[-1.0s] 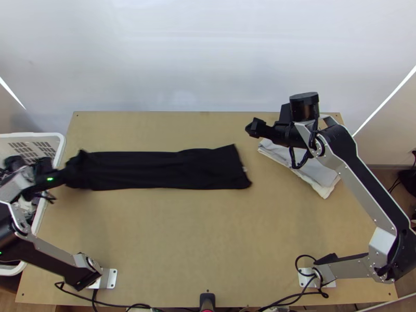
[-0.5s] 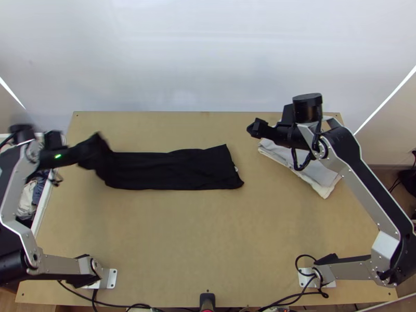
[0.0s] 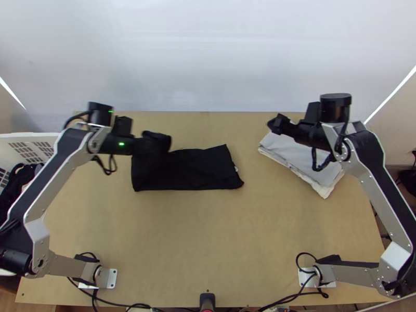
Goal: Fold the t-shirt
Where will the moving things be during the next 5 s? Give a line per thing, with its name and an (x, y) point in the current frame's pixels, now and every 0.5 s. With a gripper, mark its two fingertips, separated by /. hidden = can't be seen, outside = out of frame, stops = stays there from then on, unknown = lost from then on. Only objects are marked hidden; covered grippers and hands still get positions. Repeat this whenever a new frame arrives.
black t-shirt: (181, 166) (190, 166) (195, 166) (196, 167) (196, 168) (196, 168) (196, 168) (189, 170) (220, 142) (270, 108) (291, 109)
robot's left gripper: (156, 149)/(157, 149) (187, 145)/(187, 145) (208, 151)/(208, 151) (220, 135)/(236, 136) (182, 123)/(197, 120) (126, 121)/(144, 117) (102, 124)/(120, 119) (92, 129)/(110, 122) (92, 133)/(110, 125) (94, 133)/(112, 126) (96, 130)/(113, 123)
robot's right gripper: (265, 123)/(286, 131) (277, 128)/(298, 137) (284, 130)/(304, 140) (268, 143)/(288, 153) (237, 158)/(255, 165) (231, 160)/(246, 167) (221, 164)/(237, 171) (207, 167)/(212, 170) (223, 132)/(225, 133) (270, 95)/(272, 97) (307, 94)/(308, 96)

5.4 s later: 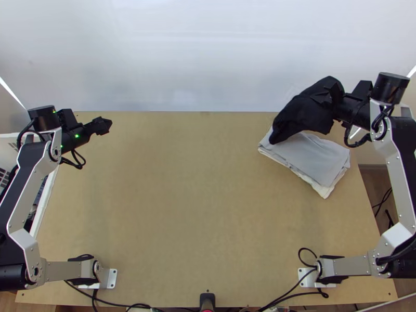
black t-shirt: (308, 111) (296, 116) (301, 130) (306, 142) (309, 148) stops
robot's left gripper: (96, 129)/(113, 122) (94, 130)/(112, 122) (94, 129)/(111, 121) (94, 128)/(111, 120) (93, 129)/(110, 121) (89, 129)/(106, 121) (76, 132)/(94, 123) (51, 137)/(72, 127) (14, 164)/(43, 153) (17, 184)/(48, 174) (57, 193)/(82, 186)
robot's right gripper: (309, 95)/(310, 97) (300, 102)/(301, 104) (311, 126)/(312, 128) (321, 146)/(323, 147) (332, 151)/(347, 164) (358, 135)/(389, 142) (331, 141)/(357, 147) (348, 117)/(378, 124) (384, 139)/outside (320, 184)/(354, 176) (288, 191)/(313, 184)

